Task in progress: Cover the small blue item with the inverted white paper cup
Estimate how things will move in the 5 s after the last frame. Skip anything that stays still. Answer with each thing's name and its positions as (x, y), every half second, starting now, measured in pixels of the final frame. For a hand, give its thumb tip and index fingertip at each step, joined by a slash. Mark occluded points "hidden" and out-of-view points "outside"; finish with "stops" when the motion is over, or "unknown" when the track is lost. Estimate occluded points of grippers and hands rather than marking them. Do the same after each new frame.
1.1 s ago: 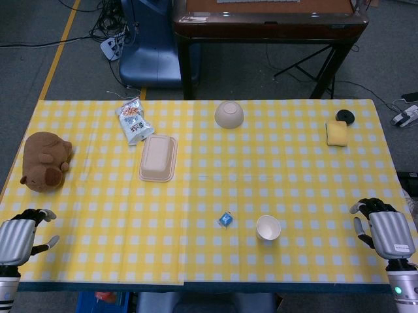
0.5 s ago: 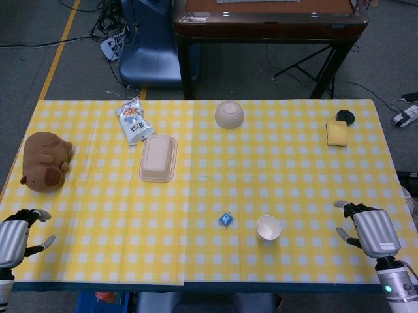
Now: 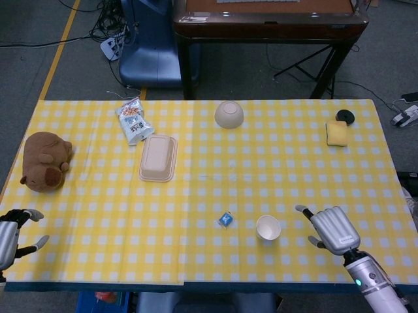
white paper cup: (268, 228) (268, 228) (268, 228) (268, 228) (266, 228) (264, 218) (265, 211) (270, 205) stops
left robot hand: (48, 237)/(43, 217) (46, 237)/(40, 217) (43, 236)/(37, 217) (42, 236)/(36, 217) (42, 237)/(36, 218) (45, 239)/(40, 218) (45, 238)/(41, 218) (44, 237)/(39, 218) (44, 237)/(38, 218) (40, 237)/(34, 218) (38, 237)/(31, 217)
right robot hand: (309, 237)/(296, 207) (293, 238)/(275, 208) (279, 239)/(258, 211) (269, 238)/(250, 215) (270, 239)/(259, 220) (269, 227)/(267, 210) (269, 217)/(270, 202) (274, 214)/(267, 177) (279, 214)/(267, 182) (275, 217)/(261, 187) (268, 218)/(254, 193)

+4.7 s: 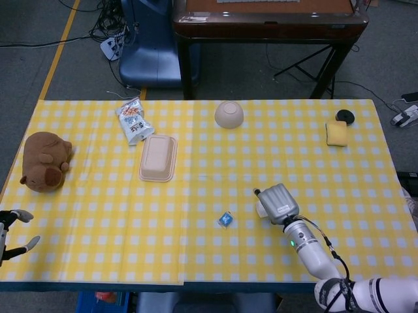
white paper cup: (271, 207) (271, 207) (271, 206) (258, 207) (242, 212) (233, 216) (227, 218) (225, 219) (226, 217) stops
right robot hand: (270, 218)/(254, 190) (266, 217)/(254, 194) (266, 216)/(256, 198) (255, 216)/(248, 200) (241, 221)/(236, 203) (233, 226)/(229, 206) (228, 229)/(224, 209) (225, 229)/(221, 209) (228, 229)/(221, 198) (236, 224)/(233, 209) (287, 214)/(285, 201)

